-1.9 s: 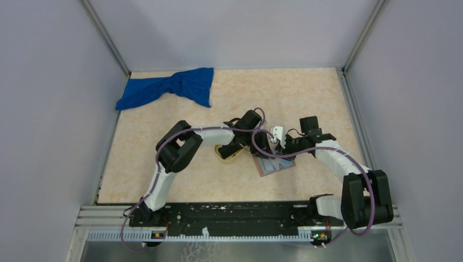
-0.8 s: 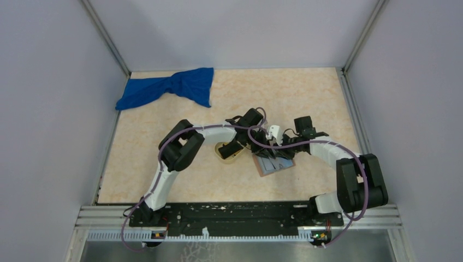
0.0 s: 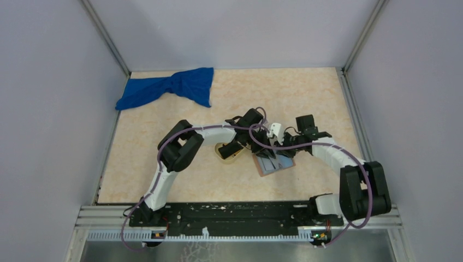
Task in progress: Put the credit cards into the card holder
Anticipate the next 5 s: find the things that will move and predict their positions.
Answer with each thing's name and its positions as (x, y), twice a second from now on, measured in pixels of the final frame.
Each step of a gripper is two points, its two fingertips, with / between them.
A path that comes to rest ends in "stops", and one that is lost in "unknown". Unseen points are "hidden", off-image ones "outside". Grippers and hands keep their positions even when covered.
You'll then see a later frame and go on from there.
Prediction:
robot's right gripper: (276, 153)/(277, 150) (268, 161)/(267, 159) (266, 158)/(266, 157) (268, 159)/(268, 158) (269, 159)/(269, 158) (269, 160)/(269, 158) (281, 143)/(282, 141) (283, 151)/(284, 149) (284, 150)/(284, 149) (273, 154)/(273, 153) (265, 161)/(265, 161)

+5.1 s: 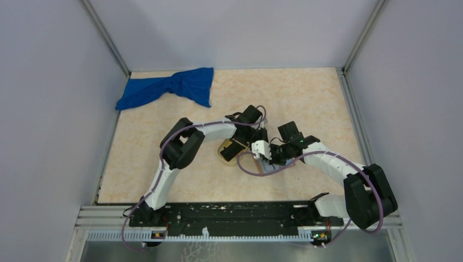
robot's left gripper: (271, 158)/(272, 157) (271, 158)/(273, 157) (271, 157)/(273, 157) (270, 156)/(273, 155) (262, 155)/(265, 155) (232, 149)/(244, 161) (239, 158)/(246, 166) (248, 164)/(251, 167) (249, 167)/(253, 170) (250, 166)/(253, 169) (253, 165)/(255, 167)
robot's right gripper: (267, 162)/(267, 161) (270, 160)/(270, 160) (277, 160)/(277, 160) (279, 159)/(279, 158) (279, 147)/(283, 135) (283, 155)/(287, 150) (284, 157)/(289, 153) (284, 158)/(288, 155) (281, 158)/(284, 156) (279, 155)/(281, 154) (277, 154)/(278, 154)

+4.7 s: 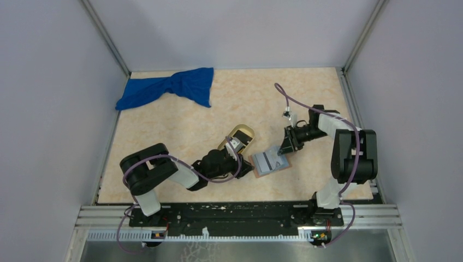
robot's left gripper: (252, 165)/(254, 167) (255, 162)/(258, 165) (260, 160)/(261, 162) (261, 162)/(263, 164) (261, 159)/(266, 164) (263, 160)/(271, 164) (265, 158)/(273, 161) (265, 159)/(271, 161) stops
robot's right gripper: (278, 154)/(279, 153) (276, 155)/(277, 154) (271, 158)/(272, 157) (270, 158)/(271, 157) (269, 159)/(269, 159) (268, 159)/(269, 159) (268, 159)/(269, 159) (269, 159)/(269, 159) (271, 158)/(272, 157) (276, 160)/(279, 153) (277, 175)/(276, 157)

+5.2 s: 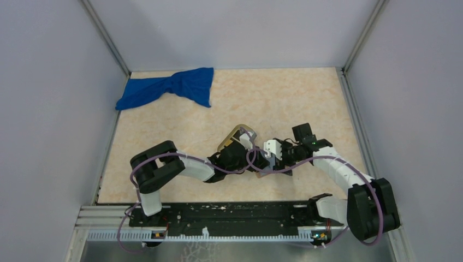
robot's left gripper: (264, 160)/(269, 162) (264, 160)/(270, 162) (263, 161)/(268, 163) (260, 162)/(263, 163) (257, 164)/(260, 164) (249, 164)/(252, 166) (242, 162)/(248, 165) (218, 141)/(228, 142) (213, 160)/(222, 158) (222, 158)/(227, 156) (223, 158)/(227, 156)
robot's right gripper: (275, 171)/(275, 154) (274, 168)/(275, 152) (277, 164)/(280, 150) (273, 156)/(276, 148) (270, 160)/(270, 159) (266, 162)/(266, 160) (258, 165)/(259, 163) (252, 134)/(254, 127) (231, 147)/(235, 141) (232, 149)/(238, 143) (232, 149)/(238, 143)

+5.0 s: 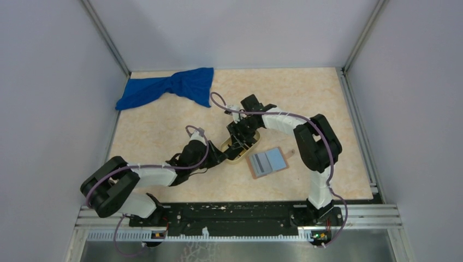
robot's right gripper: (232, 148)/(239, 142) (235, 147)/(243, 140) (232, 150)/(238, 145) (232, 148)/(237, 144) (230, 144)/(233, 142) (228, 151)/(229, 150) (229, 152)/(232, 150) (231, 157)/(233, 155) (235, 151)/(237, 151) (236, 149)/(238, 149) (239, 146)/(241, 146)

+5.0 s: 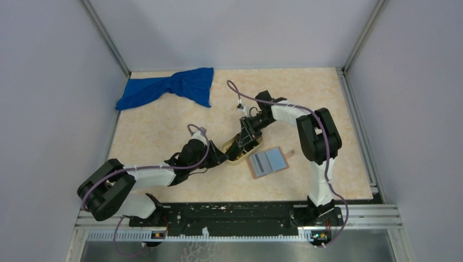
black credit card: (237, 147) (242, 137) (245, 129) (241, 132) (236, 138) (240, 145) (240, 153) (239, 154) (238, 148) (234, 144) (236, 145)
robot's left gripper: (224, 158)/(228, 157) (225, 158)/(228, 157) (220, 154)/(229, 153) (214, 149)/(222, 159) (228, 145)/(233, 153) (236, 147)/(236, 147) (238, 161)/(238, 161) (237, 161)/(238, 164) (222, 156)/(228, 171) (230, 143)/(235, 154) (232, 139)/(236, 151)
robot's right gripper: (239, 146)/(241, 146) (243, 142)/(243, 142) (250, 126)/(250, 126) (245, 132)/(245, 132) (238, 140)/(238, 140) (242, 146)/(240, 137) (251, 166)/(242, 149) (244, 158)/(244, 157) (246, 142)/(246, 142) stops

